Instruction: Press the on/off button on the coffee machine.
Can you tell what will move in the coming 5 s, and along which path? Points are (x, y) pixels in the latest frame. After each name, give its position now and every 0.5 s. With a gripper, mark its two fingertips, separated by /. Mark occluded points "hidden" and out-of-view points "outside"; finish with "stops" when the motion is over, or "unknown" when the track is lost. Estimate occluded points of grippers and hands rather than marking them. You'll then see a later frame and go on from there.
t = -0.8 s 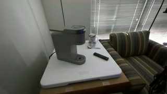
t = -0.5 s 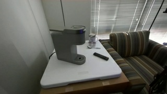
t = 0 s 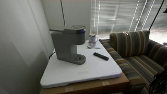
gripper: outside outside outside outside outside outside outside (85, 5)/(84, 4) (81, 9)/(81, 9) (80, 10)/(80, 10) (78, 12)/(78, 12)

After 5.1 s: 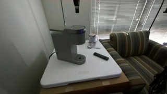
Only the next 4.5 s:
gripper: (77, 13)/(77, 13) (76, 21)/(76, 21) (77, 26)/(77, 26) (77, 28)/(77, 28) (77, 28)/(77, 28) (79, 28)/(79, 28) (79, 28)/(79, 28) (79, 23)/(79, 23) (79, 18)/(79, 18) (81, 16)/(79, 16)

